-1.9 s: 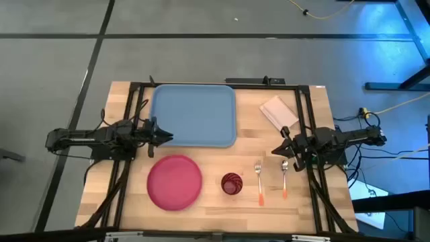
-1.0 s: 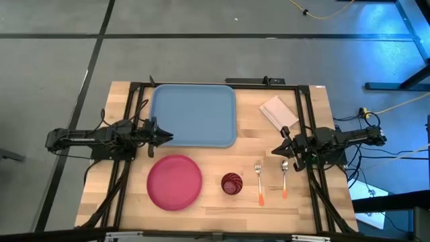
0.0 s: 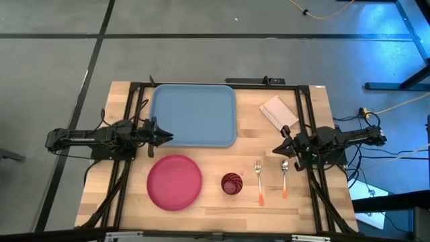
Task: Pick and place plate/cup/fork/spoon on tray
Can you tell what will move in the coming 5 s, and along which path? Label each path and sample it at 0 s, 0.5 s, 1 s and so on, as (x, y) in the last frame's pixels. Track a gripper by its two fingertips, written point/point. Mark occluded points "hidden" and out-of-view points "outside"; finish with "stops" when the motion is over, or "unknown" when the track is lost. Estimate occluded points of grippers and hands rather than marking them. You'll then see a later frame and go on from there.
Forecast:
dark red cup: (232, 184) (232, 184) (232, 184) (232, 184) (232, 184) (232, 184) (232, 184) (232, 184) (232, 184) (232, 184) (234, 197)
robot's left gripper: (173, 136)/(173, 138) (173, 136)/(173, 138) (163, 109)/(164, 111) (168, 122)/(168, 125) (173, 129)/(172, 132) (174, 130)/(173, 133) stops
robot's right gripper: (273, 151)/(273, 151) (274, 152)/(274, 151) (283, 135)/(282, 135) (289, 134)/(289, 133) (260, 154)/(259, 154) (248, 166)/(248, 166) (244, 176)/(243, 172) (242, 184)/(240, 181) (233, 175)/(231, 172) (230, 173)/(229, 170) (228, 174)/(227, 171)

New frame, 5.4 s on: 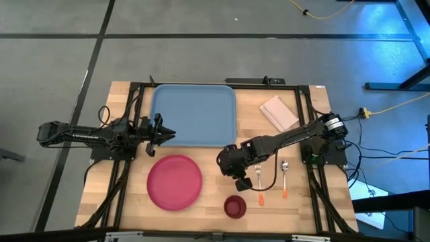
dark red cup: (235, 206) (236, 210) (236, 210) (236, 210) (236, 210) (236, 210) (236, 210) (234, 205) (230, 197) (226, 186) (225, 153)
robot's right gripper: (229, 177)/(228, 173) (234, 177)/(232, 173) (247, 193)/(246, 189) (243, 191)/(243, 187) (237, 198)/(237, 194) (238, 203)/(239, 199) (238, 201)/(238, 197) (237, 201)/(237, 197) (235, 198)/(235, 198) (225, 174)/(225, 174) (225, 113)/(225, 113)

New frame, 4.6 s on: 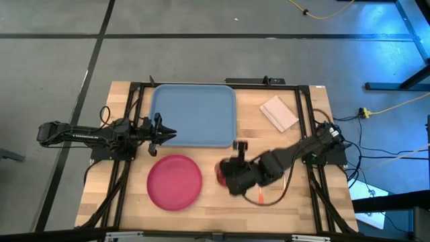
dark red cup: (226, 175) (225, 147) (224, 120) (223, 97) stops
robot's right gripper: (227, 162)/(227, 162) (224, 104)/(224, 104) (224, 88)/(224, 88) (226, 91)/(226, 90) (223, 91)/(224, 89) (220, 86)/(221, 84) (232, 91)/(234, 89) (250, 134)/(250, 130) (275, 166)/(277, 165) (284, 177)/(287, 177) (283, 177)/(286, 177)

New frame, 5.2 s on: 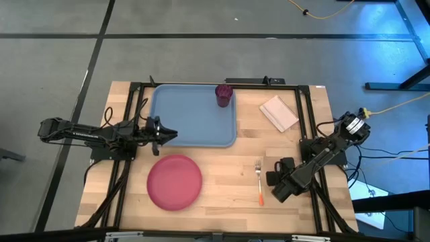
orange-handled spoon: hidden hidden hidden (243, 135) (234, 129) (225, 124) (223, 123) stops
robot's right gripper: (282, 176)/(285, 176) (283, 175)/(284, 175) (277, 163)/(277, 163) (247, 142)/(247, 142) (229, 128)/(229, 128) (222, 125)/(222, 125) (222, 123)/(222, 123) (221, 120)/(222, 119) (221, 122)/(223, 122) (224, 127)/(225, 126) (223, 129)/(225, 127)

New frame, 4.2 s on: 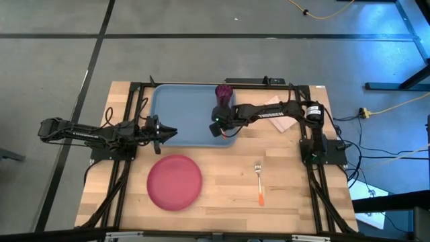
robot's right gripper: (222, 125)/(224, 124) (223, 130)/(224, 129) (224, 128)/(226, 127) (226, 132)/(227, 131) (223, 135)/(225, 134) (218, 137)/(219, 136) (223, 139)/(224, 138) (244, 174)/(246, 173) (259, 183)/(260, 183) stops

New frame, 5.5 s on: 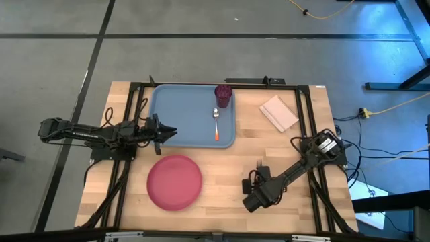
orange-handled fork: (260, 182) (257, 181) (247, 166) (230, 139) (225, 128) (225, 126) stops
robot's left gripper: (177, 129)/(177, 132) (177, 129)/(177, 132) (177, 129)/(177, 132) (177, 129)/(177, 132) (177, 129)/(177, 132) (177, 130)/(177, 132) (177, 130)/(177, 132) (177, 130)/(177, 132) (177, 129)/(177, 132) (174, 120)/(175, 122) (172, 115)/(173, 118)
robot's right gripper: (261, 184)/(263, 184) (257, 185)/(258, 185) (246, 170)/(246, 170) (226, 137)/(226, 137) (223, 131)/(223, 131) (225, 127)/(225, 127) (225, 126)/(227, 126) (221, 127)/(225, 127) (229, 139)/(232, 137) (243, 147)/(245, 144) (257, 126)/(261, 124)

